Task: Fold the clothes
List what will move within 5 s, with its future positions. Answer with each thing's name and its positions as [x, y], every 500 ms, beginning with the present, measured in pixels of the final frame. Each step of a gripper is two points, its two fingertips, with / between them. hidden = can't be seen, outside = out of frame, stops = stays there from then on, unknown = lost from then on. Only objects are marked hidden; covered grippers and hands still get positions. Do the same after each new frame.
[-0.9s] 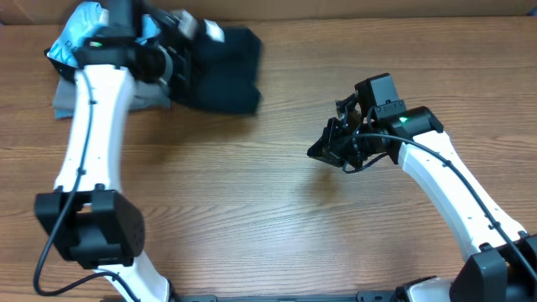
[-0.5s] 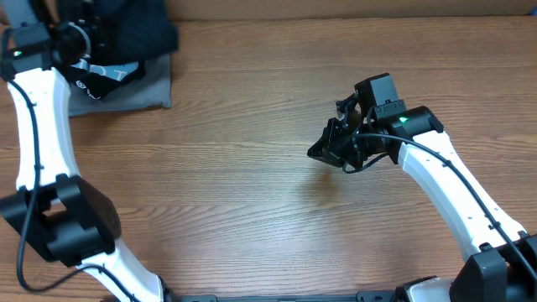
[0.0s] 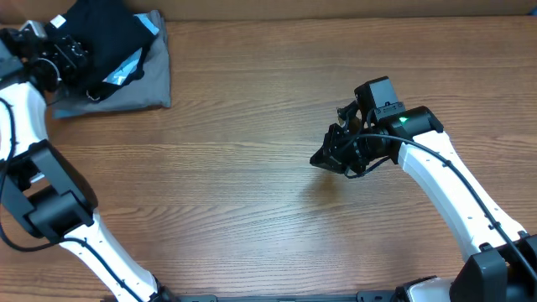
robot's left gripper: [65, 69]/[88, 47] [1, 38]/[40, 20] [121, 99]/[173, 115] [110, 128]/[167, 138] [110, 127]/[166, 137] [110, 128]/[166, 137] [110, 128]/[166, 137] [110, 128]/[166, 137] [110, 128]/[166, 137] [110, 129]/[166, 139] [98, 91]/[162, 108]
robot's right gripper: [312, 163]/[312, 163] [312, 143]/[312, 143] [332, 98]/[354, 94] [328, 108]/[369, 94] [340, 121]/[383, 108] [364, 116]/[415, 90] [359, 187]/[404, 165] [350, 190]/[390, 169] stops

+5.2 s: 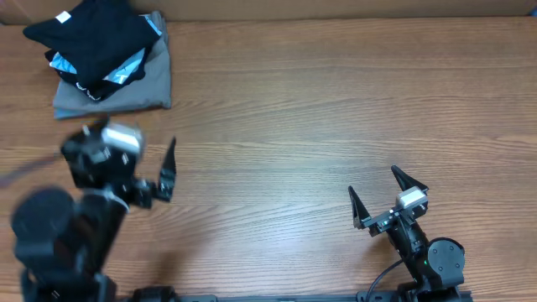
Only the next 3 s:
robot's left gripper: [107, 122]/[169, 139] [131, 160]/[185, 173] [151, 173]/[197, 182] stops

